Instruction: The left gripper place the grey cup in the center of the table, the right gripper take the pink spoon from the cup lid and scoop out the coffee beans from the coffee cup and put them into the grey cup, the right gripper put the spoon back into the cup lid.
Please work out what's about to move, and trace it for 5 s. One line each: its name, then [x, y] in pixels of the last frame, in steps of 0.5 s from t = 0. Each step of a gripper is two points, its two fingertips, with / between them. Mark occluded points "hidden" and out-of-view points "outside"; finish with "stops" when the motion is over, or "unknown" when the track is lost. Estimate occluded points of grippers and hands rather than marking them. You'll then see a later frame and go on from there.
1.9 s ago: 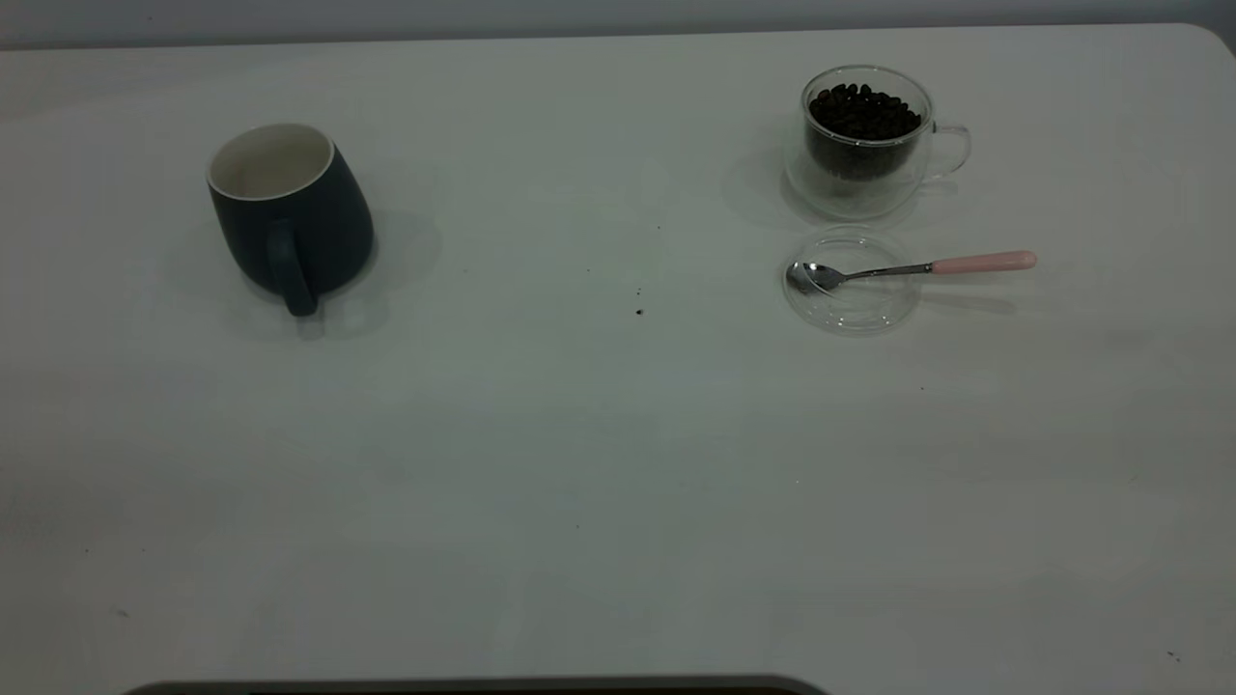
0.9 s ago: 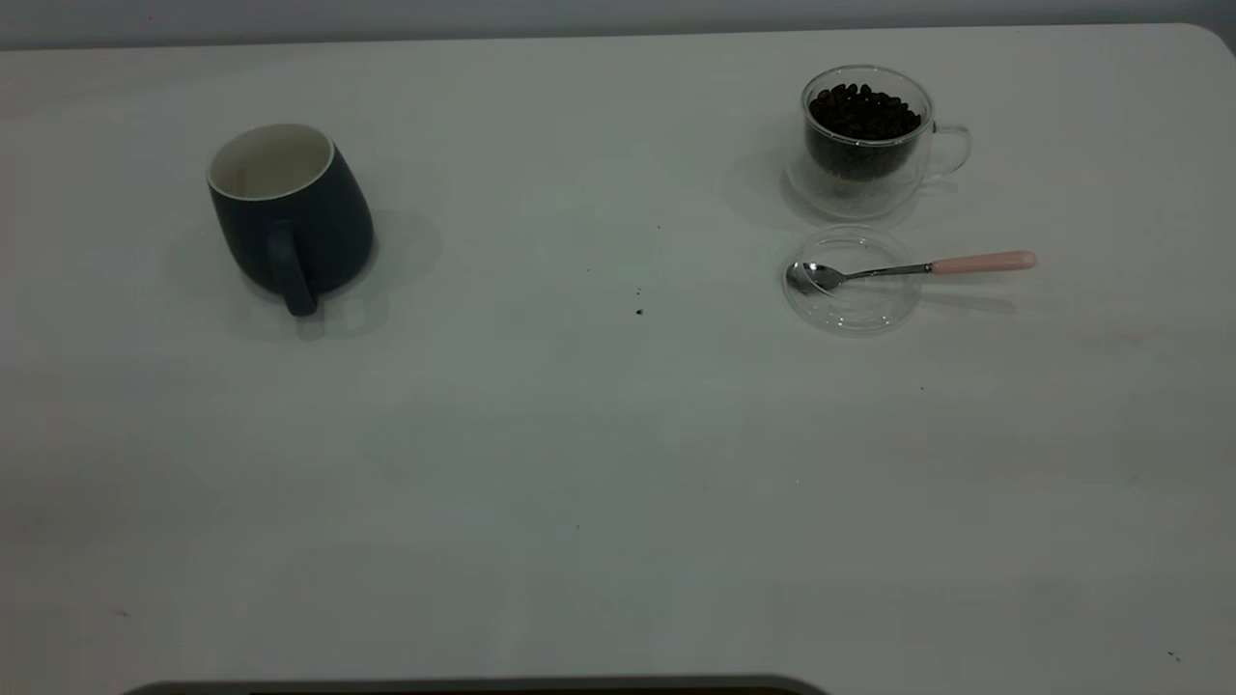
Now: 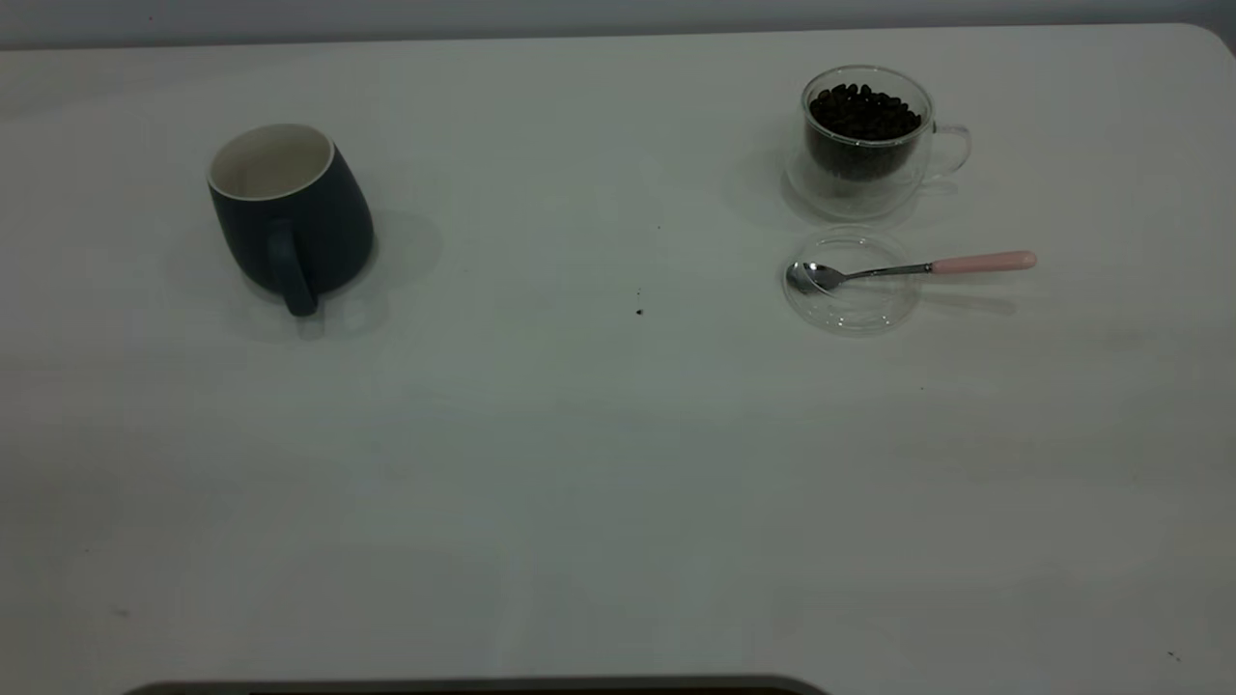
dark grey mug: [290, 216] [290, 216] [290, 216] [290, 216] [299, 214] [310, 212] [345, 205] [418, 196] [494, 193] [542, 192] [554, 195]
robot's left gripper: outside outside outside outside/[47, 159] [58, 205]/[100, 243] [158, 178]/[165, 231] [260, 172]/[260, 227] [359, 165]/[360, 220] [442, 160]/[441, 217] [466, 168]/[466, 223] [435, 145]/[436, 200]

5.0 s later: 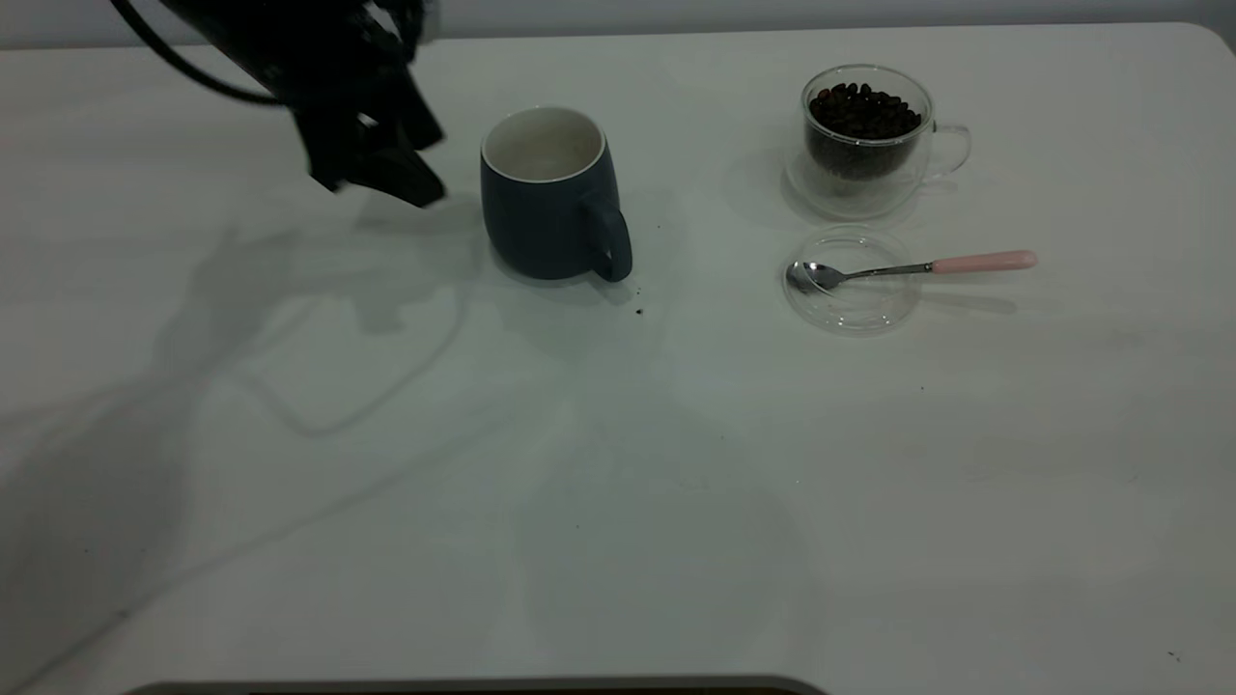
robot's left gripper: [435, 145]/[436, 200] [166, 48]/[196, 86] outside outside outside outside outside stops

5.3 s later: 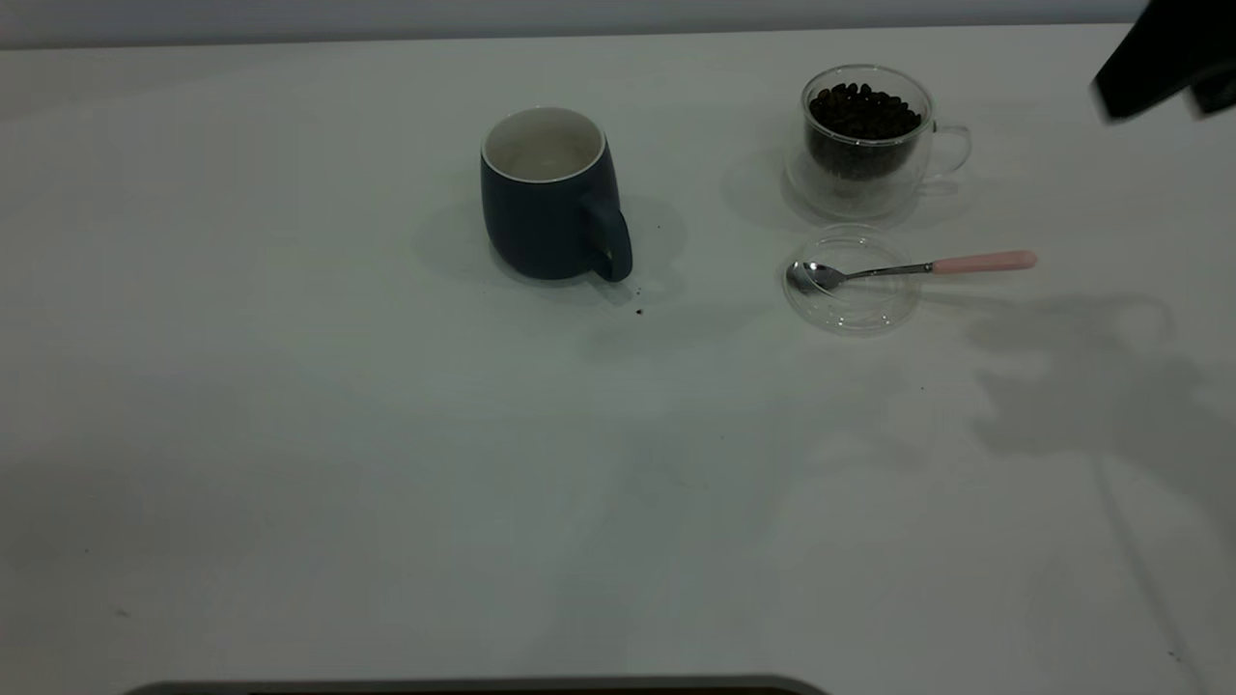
pink-handled spoon: [910, 270] [910, 270] [910, 270] [910, 270] [910, 270] [917, 246] [929, 209] [941, 148] [958, 19] [955, 88] [952, 114]
robot's right gripper: [1100, 107]/[1184, 104] [1066, 191]/[1125, 214] [1043, 230]/[1080, 266] [982, 245]/[1012, 284] [933, 254]/[963, 291] [937, 262]/[953, 284] [939, 260]/[943, 266] [994, 103]/[996, 110] [995, 14]/[999, 21] [979, 94]/[984, 101] [977, 118]/[981, 126]

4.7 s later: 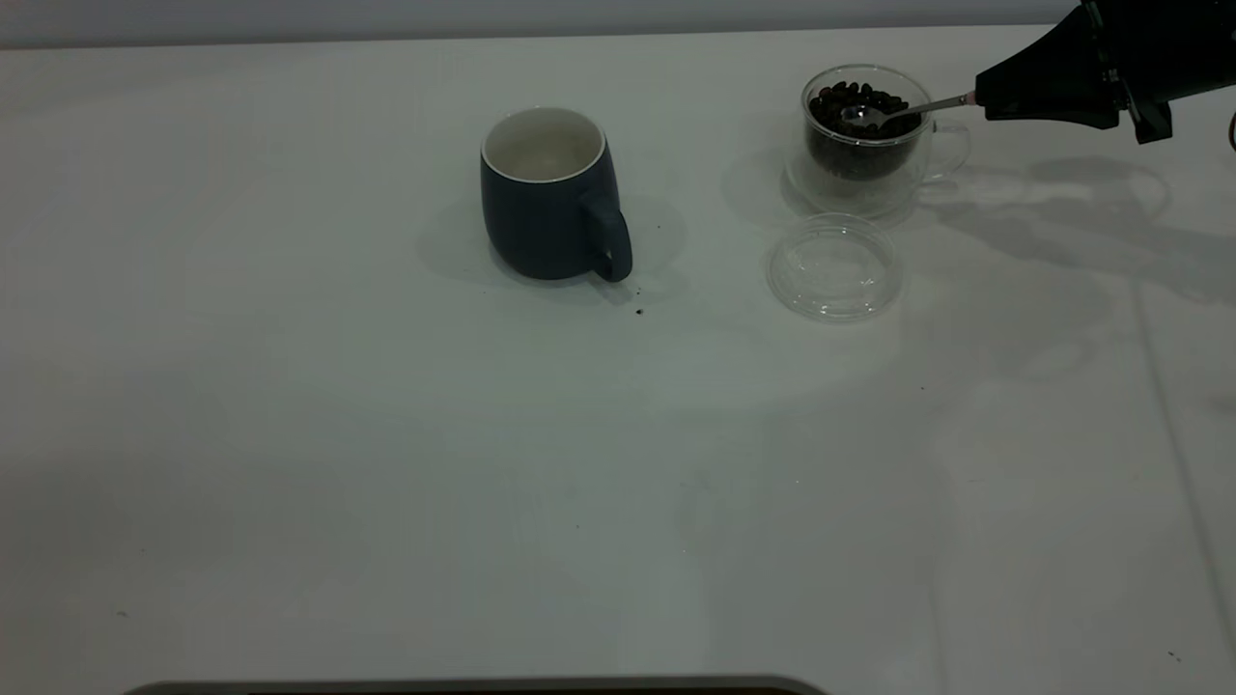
pink-handled spoon: [954, 104] [951, 121] [962, 110] [973, 99] [940, 90] [896, 82] [852, 73] [743, 63] [661, 81] [630, 108] [637, 53]
robot's right gripper: [978, 101]/[982, 109] [975, 122]/[979, 130] [989, 115]/[993, 124] [1006, 99]/[1009, 109] [1024, 84]/[1026, 95] [977, 88]/[979, 100] [890, 65]/[893, 77] [789, 66]/[792, 78] [688, 60]/[692, 72] [663, 103]/[670, 111] [662, 22]/[669, 23]

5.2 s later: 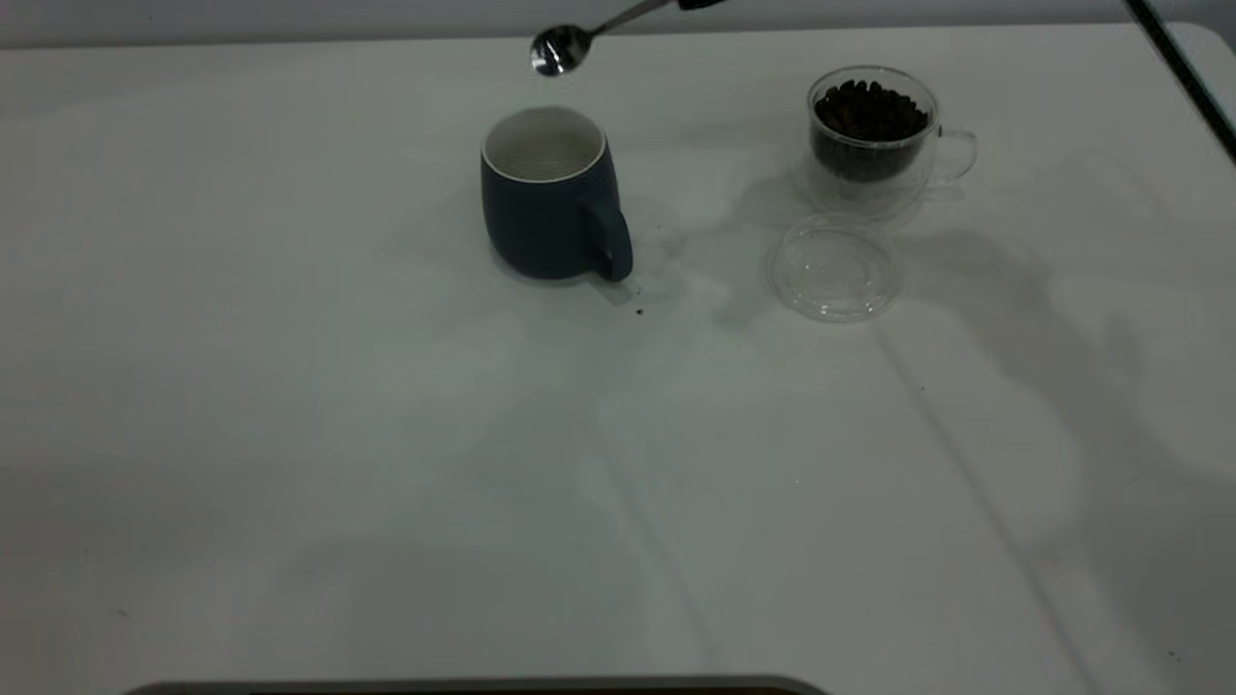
pink-handled spoon: [641, 13] [868, 52] [970, 109] [944, 177] [917, 245] [890, 258] stops
robot's right gripper: outside outside [1012, 159]/[1016, 166] [970, 212]/[975, 220] [946, 236]/[950, 244] [920, 247]/[926, 260] [904, 252]/[928, 287] [950, 190]/[986, 212] [1139, 49]/[1212, 49] outside outside

